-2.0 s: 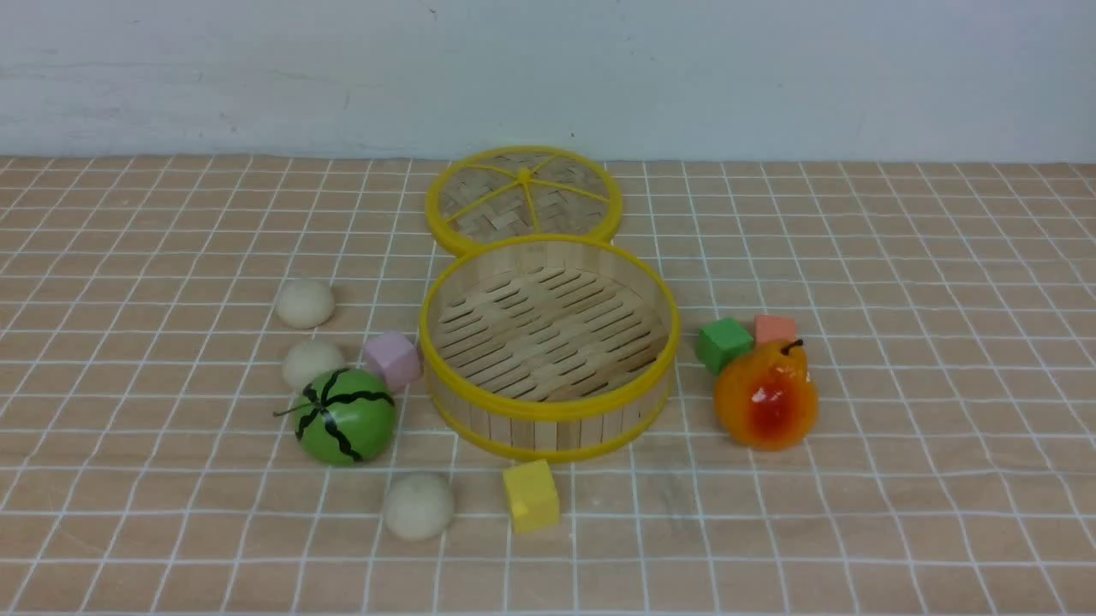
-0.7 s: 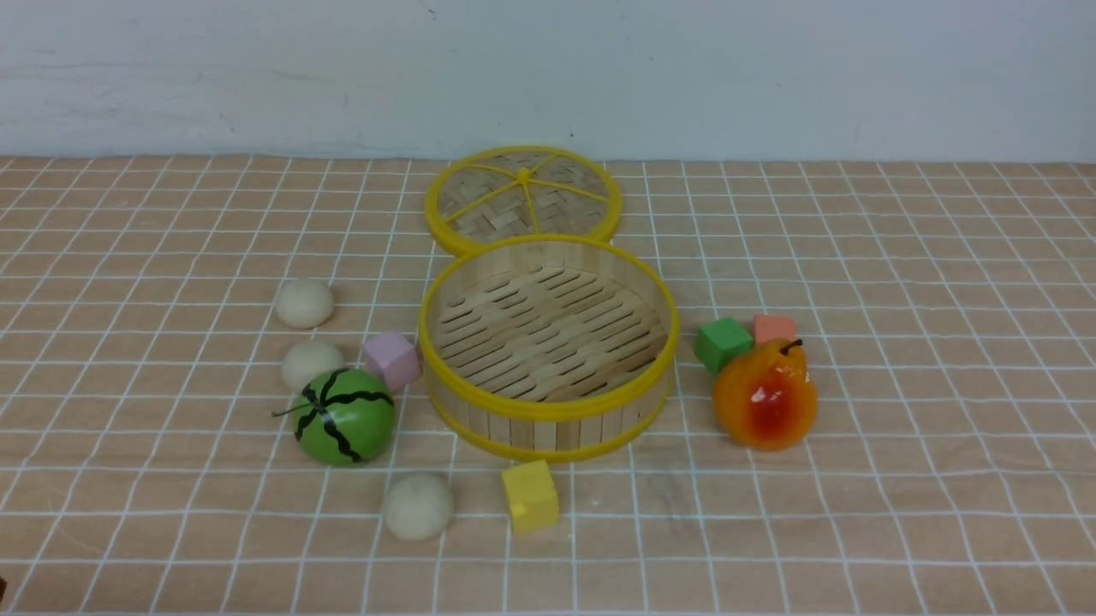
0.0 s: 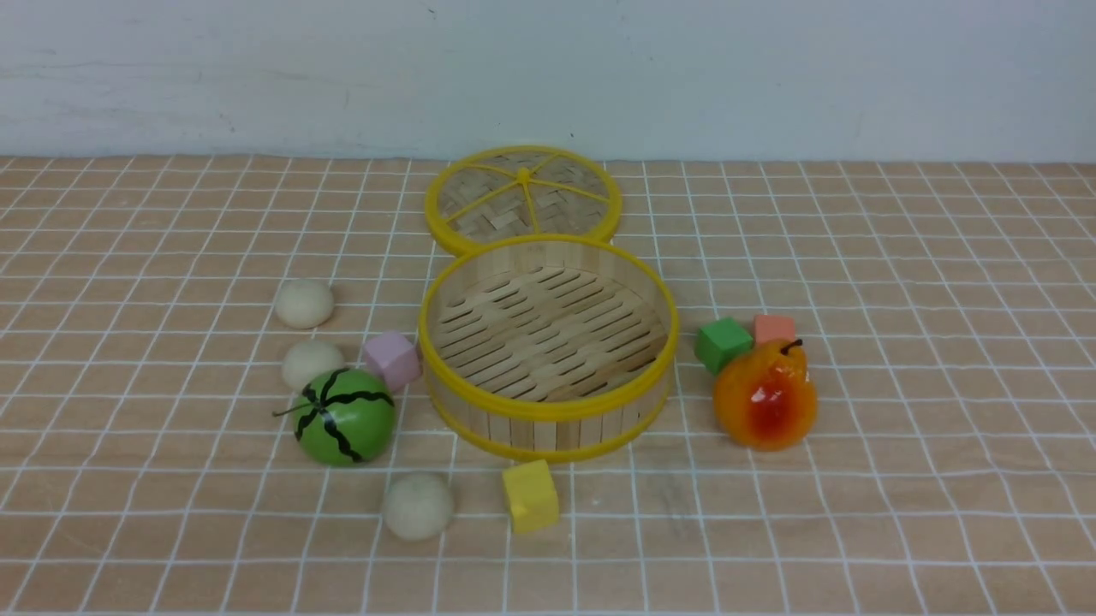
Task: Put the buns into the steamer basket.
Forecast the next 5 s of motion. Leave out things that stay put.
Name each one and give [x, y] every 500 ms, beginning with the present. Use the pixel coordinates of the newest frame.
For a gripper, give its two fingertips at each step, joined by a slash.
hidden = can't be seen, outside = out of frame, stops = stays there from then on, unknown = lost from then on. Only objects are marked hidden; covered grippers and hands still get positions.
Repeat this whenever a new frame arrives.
white bun: [418, 506] [418, 506] [418, 506] [417, 508] [416, 511] [442, 460] [555, 316] [583, 340] [591, 335] stops
robot's left gripper: outside outside [218, 384]/[244, 375] [414, 437]/[450, 436] [435, 484]/[464, 486] [467, 434]/[467, 435] [584, 220]/[585, 220] [590, 312]/[611, 307] [497, 120]/[568, 111] [212, 122]/[275, 102] [293, 249]/[327, 240]

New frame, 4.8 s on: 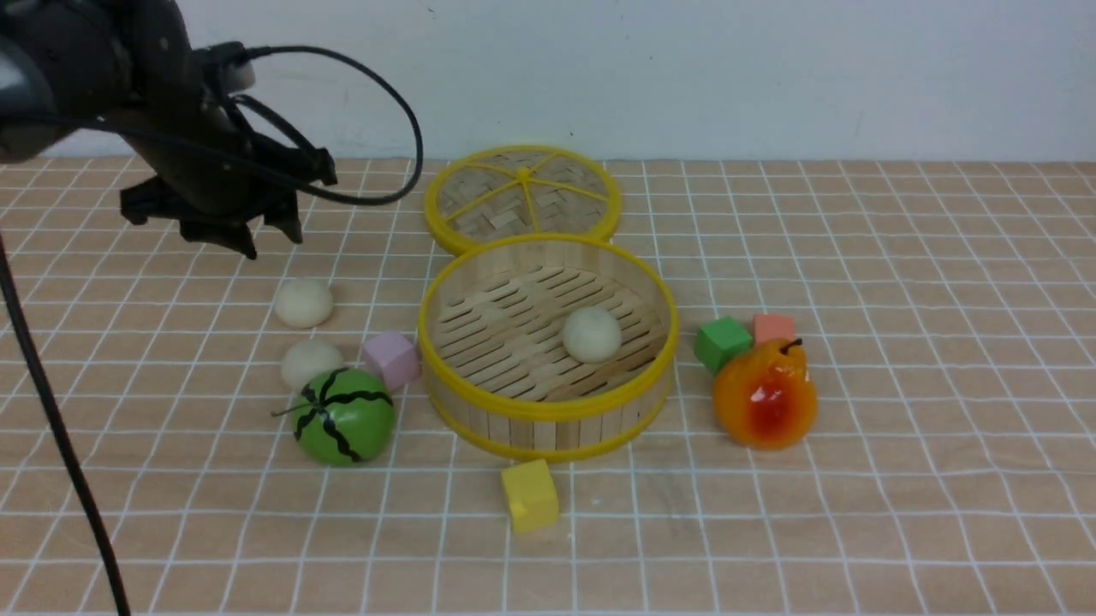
white bun: [303, 303] [301, 302] [376, 275] [506, 255] [532, 284] stops
white bun: [313, 368] [313, 368] [313, 368] [313, 368] [313, 368] [313, 368] [313, 369] [375, 363] [478, 353] [519, 348] [520, 347]
robot's left gripper: [268, 226]/[311, 213] [299, 266]/[329, 257] [333, 224]/[333, 224] [540, 222]/[544, 221] [491, 206]/[543, 192] [259, 217]/[315, 202] [294, 320]/[326, 309] [318, 289]/[318, 289] [495, 247]/[496, 247] [510, 324]/[560, 319] [391, 139]/[476, 130]

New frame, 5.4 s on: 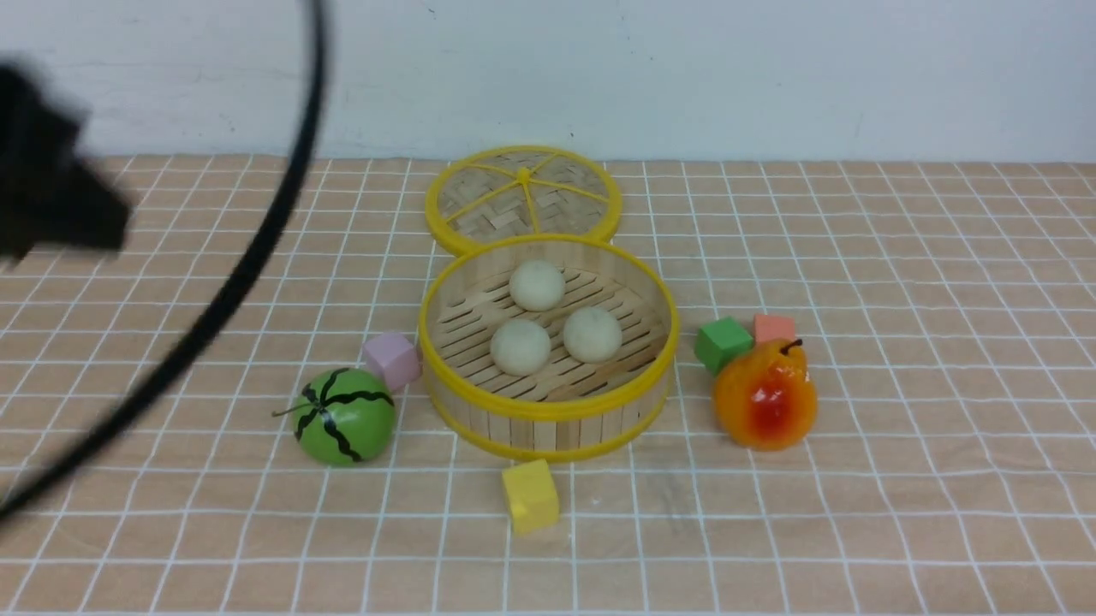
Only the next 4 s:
robot's left gripper: [52, 169]/[143, 164] outside outside outside outside stops

